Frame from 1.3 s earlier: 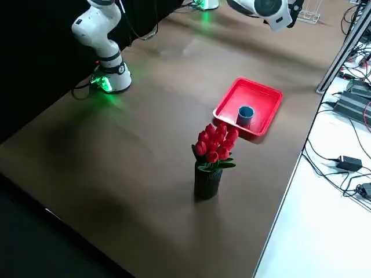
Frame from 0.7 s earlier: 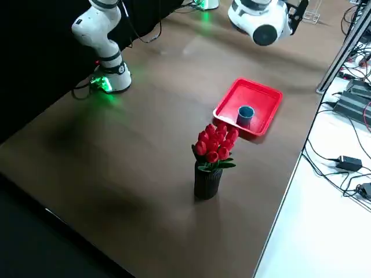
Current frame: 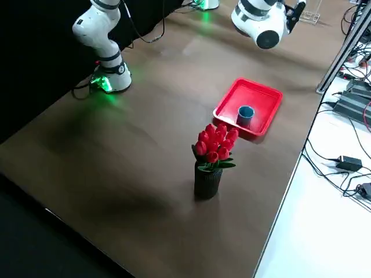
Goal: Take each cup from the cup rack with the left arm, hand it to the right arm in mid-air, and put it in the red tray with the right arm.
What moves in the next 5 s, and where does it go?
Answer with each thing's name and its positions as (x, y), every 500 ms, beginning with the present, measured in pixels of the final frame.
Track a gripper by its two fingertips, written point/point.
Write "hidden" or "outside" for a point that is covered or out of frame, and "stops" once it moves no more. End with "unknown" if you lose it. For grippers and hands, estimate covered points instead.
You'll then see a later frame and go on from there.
white cup: hidden hidden hidden hidden hidden hidden hidden hidden (268, 68) (267, 78) (265, 88)
robot's right gripper: outside outside outside outside outside outside (270, 12)/(271, 10) (269, 43)/(270, 41) (265, 62)/(265, 61) (265, 76)/(265, 74) (263, 89)/(262, 87)

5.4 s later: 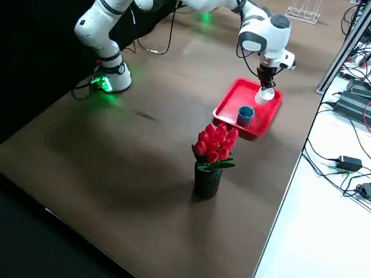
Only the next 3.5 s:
white cup: (264, 96) (261, 98) (259, 99) (256, 99) stops
robot's right gripper: (261, 91)/(260, 90) (259, 92)/(258, 91) (255, 95)/(255, 93) (257, 97)/(253, 91) (258, 98)/(251, 85) (263, 84)/(260, 68) (230, 75)/(234, 56) (217, 47)/(229, 31)

